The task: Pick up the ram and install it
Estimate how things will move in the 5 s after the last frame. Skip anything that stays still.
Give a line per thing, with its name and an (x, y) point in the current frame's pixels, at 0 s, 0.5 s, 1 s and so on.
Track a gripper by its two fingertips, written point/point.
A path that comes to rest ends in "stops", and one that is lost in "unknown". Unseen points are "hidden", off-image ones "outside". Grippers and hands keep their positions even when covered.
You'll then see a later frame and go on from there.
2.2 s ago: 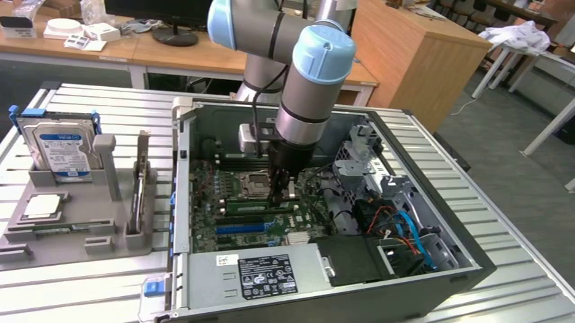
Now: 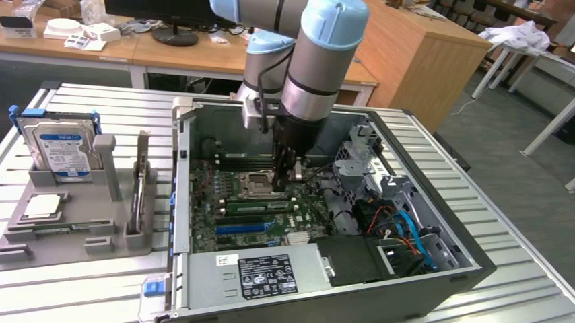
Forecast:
gripper: (277, 187)/(278, 191) (278, 181)/(279, 185) (279, 177)/(280, 180) (281, 172)/(282, 175) (282, 167)/(283, 170) (284, 161)/(285, 165) (286, 155)/(287, 159) stops

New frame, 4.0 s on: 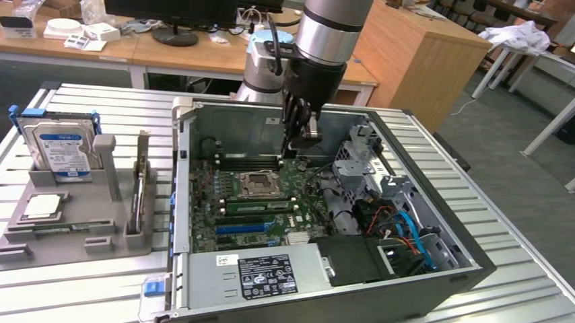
gripper: (286, 153)/(287, 157) (286, 153)/(287, 157) (287, 155)/(287, 155) (287, 155)/(287, 155) (287, 155)/(287, 155) (289, 155)/(290, 155) (294, 155)/(294, 155) (298, 155)/(298, 155) (303, 155)/(303, 155) (307, 155)/(307, 155) (307, 155)/(308, 155)

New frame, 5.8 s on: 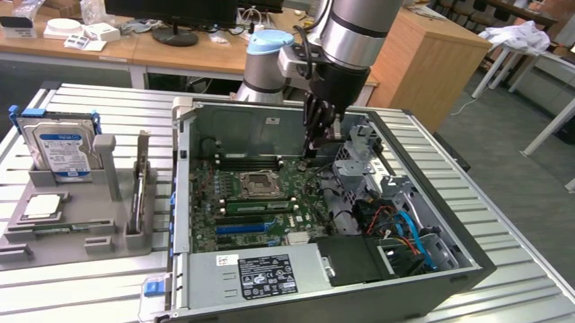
gripper: (307, 156)/(307, 156) (306, 161)/(306, 161) (304, 164)/(304, 165) (304, 166)/(304, 166) (303, 168)/(303, 168) (302, 170)/(302, 170) (302, 172)/(302, 172) (301, 173)/(301, 174) stops

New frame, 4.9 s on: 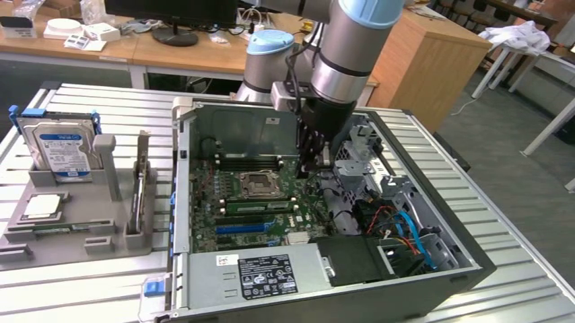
gripper: (300, 177)/(300, 177) (299, 179)/(300, 179) (299, 181)/(299, 181) (298, 182)/(298, 182) (298, 184)/(298, 184) (297, 186)/(297, 186) (296, 187)/(297, 188) (296, 189)/(296, 189) stops

